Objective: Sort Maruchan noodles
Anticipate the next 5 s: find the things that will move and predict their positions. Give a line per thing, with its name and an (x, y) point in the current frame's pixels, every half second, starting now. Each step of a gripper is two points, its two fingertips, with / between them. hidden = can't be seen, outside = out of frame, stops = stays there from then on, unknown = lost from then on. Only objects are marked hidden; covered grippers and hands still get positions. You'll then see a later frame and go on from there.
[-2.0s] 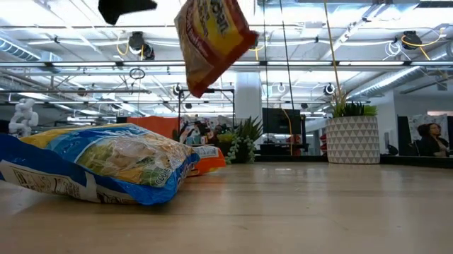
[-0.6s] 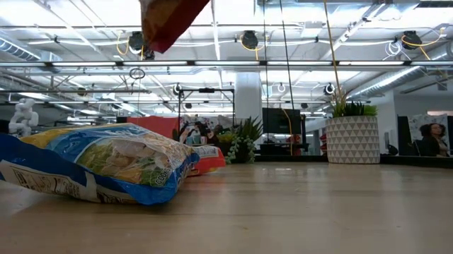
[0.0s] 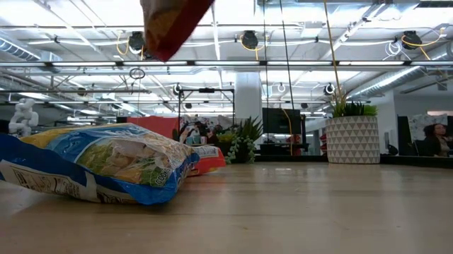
red and yellow ramen packet: (176, 13) (185, 16) (169, 16) (133, 16) (39, 9) hidden hidden hidden hidden hidden hidden

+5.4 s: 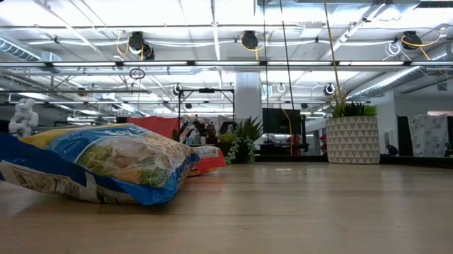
orange ramen packet: (194, 160) (194, 160) (194, 160) (194, 160) (194, 160) (194, 160) (192, 159) (196, 148) (207, 122) (219, 95) (233, 70)
robot's left gripper: outside (49, 20)/(21, 3) (90, 17)/(74, 4) (102, 16)/(88, 2) (103, 17)/(89, 4) (103, 17)/(89, 4) (103, 17)/(89, 3) (103, 16)/(89, 3) (113, 12)/outside (139, 10)/outside (175, 18)/(180, 6)
robot's right gripper: outside (242, 2)/(239, 6) (226, 40)/(225, 46) (219, 92)/(219, 95) (220, 133)/(222, 134) (214, 157)/(216, 158) (213, 155)/(214, 157) (213, 156)/(213, 156) (215, 106)/(215, 106) (223, 61)/(223, 61) (244, 30)/(244, 30)

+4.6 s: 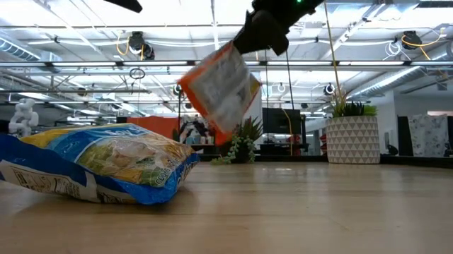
orange ramen packet: (221, 90) (236, 66) (236, 66) (231, 68) (230, 68) (235, 57) (241, 47) (241, 45) (244, 32) (254, 16) (266, 9)
robot's left gripper: (143, 11)/outside (187, 19)/(194, 9) (214, 58)/(227, 57) (219, 65)/(232, 65) (224, 64)/(229, 65) (228, 53)/(231, 55) (232, 43)/(235, 45) (232, 42)/(235, 44) (231, 35)/(233, 36) (236, 9)/(240, 7) outside
robot's right gripper: (228, 52)/(228, 52) (246, 30)/(246, 30) (246, 30)/(246, 30) (243, 32)/(243, 32) (242, 34)/(242, 34) (265, 24)/(265, 23) (278, 13)/(275, 22) (276, 10)/(275, 21) outside outside outside

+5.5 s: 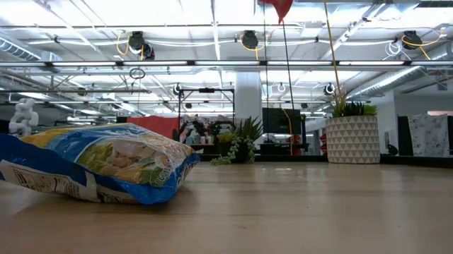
orange ramen packet: (279, 2) (316, 1) (341, 2) (326, 3) (312, 5) (309, 6) (310, 8) (435, 18) hidden hidden hidden

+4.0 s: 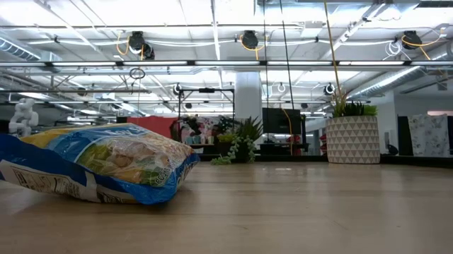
robot's left gripper: outside outside outside outside outside outside outside outside outside (122, 29)/outside (104, 71)/outside
robot's right gripper: outside outside outside outside outside outside outside outside outside outside/(418, 7) outside/(420, 14)

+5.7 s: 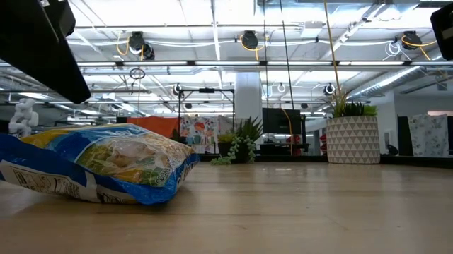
blue ramen packet: (98, 164) (98, 164) (100, 163) (122, 162) (165, 159) (171, 159) (171, 159) (171, 159) (171, 159) (174, 159) (187, 152)
robot's left gripper: (86, 100)/(41, 51) (107, 98)/(85, 59) (107, 126)/(89, 97) (129, 140)/(127, 125) (171, 138)/(186, 139) (166, 119)/(178, 113) (131, 93)/(127, 60) (54, 97)/outside (110, 120)/(96, 136) (134, 158)/(129, 183) (140, 173)/(140, 180)
robot's right gripper: outside/(420, 14) outside/(420, 15) outside/(419, 18) outside/(419, 20) outside/(419, 20) outside/(419, 29) outside/(419, 29) outside/(419, 29) outside/(419, 29) outside/(419, 29) outside/(415, 32)

